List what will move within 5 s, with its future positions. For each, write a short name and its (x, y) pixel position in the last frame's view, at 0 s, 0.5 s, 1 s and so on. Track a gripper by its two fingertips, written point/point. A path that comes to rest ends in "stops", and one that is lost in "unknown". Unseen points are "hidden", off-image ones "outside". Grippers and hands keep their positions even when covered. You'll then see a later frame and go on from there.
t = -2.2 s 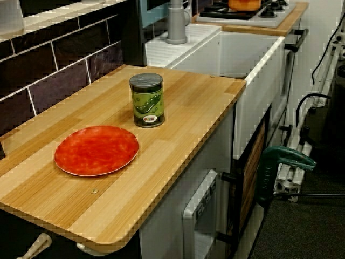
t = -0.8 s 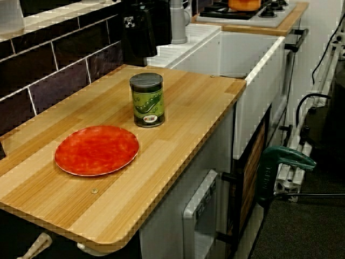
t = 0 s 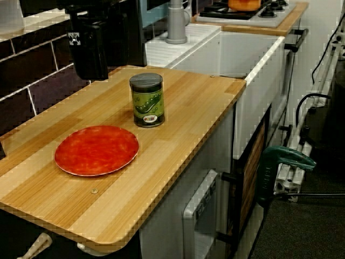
green can of peas: (147, 100) (147, 100) (147, 100) (147, 100) (147, 100) (147, 100) (147, 100) (147, 100) (149, 99) (152, 97) (155, 95)
black robot gripper: (94, 78)/(116, 64) (93, 91)/(114, 77) (92, 105)/(112, 90) (103, 102)/(124, 87) (114, 99)/(137, 85) (122, 95)/(147, 82) (114, 98)/(141, 88) (109, 118)/(134, 106) (108, 127)/(132, 114) (115, 121)/(138, 107) (121, 114)/(143, 100)

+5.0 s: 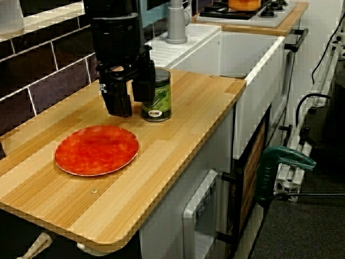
green can of peas: (155, 95) (159, 92) (168, 87) (178, 82) (188, 76) (196, 71) (199, 70) (202, 68) stops
black robot gripper: (121, 114)/(143, 100) (127, 107)/(147, 92) (140, 103)/(159, 88) (154, 98)/(171, 84) (166, 92)/(183, 78) (177, 84)/(193, 70) (179, 64)/(203, 54) (182, 45)/(212, 38) (189, 35)/(222, 31) (197, 28)/(231, 25) (206, 21)/(240, 20)

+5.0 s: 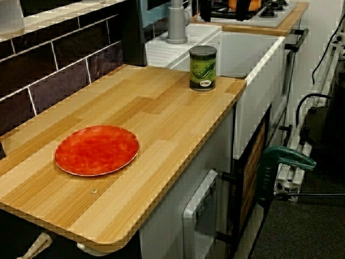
green can of peas: (203, 68) (203, 68) (203, 68) (203, 70) (202, 73) (202, 77) (199, 82) (190, 89) (175, 97) (158, 105) (155, 106)
black robot gripper: (206, 21)/(240, 20) (203, 31)/(237, 31) (200, 42)/(233, 42) (198, 53)/(230, 53) (196, 63)/(227, 62) (193, 72)/(224, 71) (187, 78)/(220, 78) (175, 84)/(210, 85) (160, 88)/(196, 89) (142, 86)/(179, 85) (123, 90)/(162, 86)

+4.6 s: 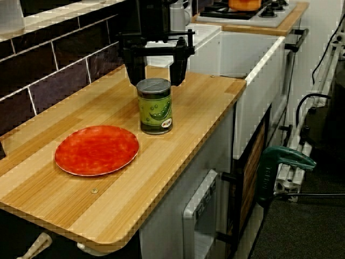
green can of peas: (155, 106) (155, 106) (155, 106) (155, 106) (155, 106) (160, 103) (165, 99) (170, 96) (181, 90) (194, 81) (202, 74)
black robot gripper: (138, 85)/(176, 85) (119, 91)/(158, 86) (101, 96)/(141, 88) (97, 111)/(133, 98) (103, 132)/(130, 114) (117, 127)/(141, 109) (131, 121)/(152, 104) (145, 116)/(163, 99) (162, 104)/(177, 88) (181, 96)/(192, 81) (193, 87)/(203, 75)

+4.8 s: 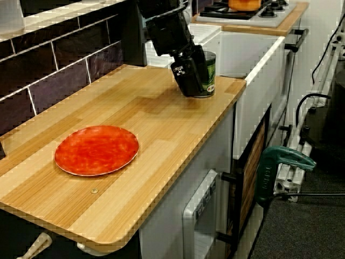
black robot gripper: (194, 93)/(201, 80) (191, 78)/(207, 67) (189, 63)/(212, 54) (188, 49)/(217, 43) (191, 43)/(221, 38) (194, 36)/(225, 34) (197, 29)/(229, 30) (200, 34)/(232, 36) (201, 39)/(232, 41) (201, 43)/(231, 46) (201, 47)/(232, 49)

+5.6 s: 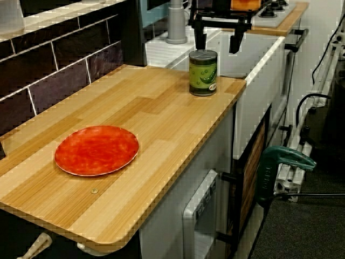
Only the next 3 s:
green can of peas: (203, 73) (202, 73) (200, 76) (198, 79) (196, 82) (187, 93) (178, 104)
black robot gripper: (201, 51)/(233, 52) (194, 55)/(225, 56) (189, 59)/(222, 60) (185, 63)/(218, 63) (180, 66)/(215, 66) (170, 74)/(207, 74) (159, 82)/(199, 82)

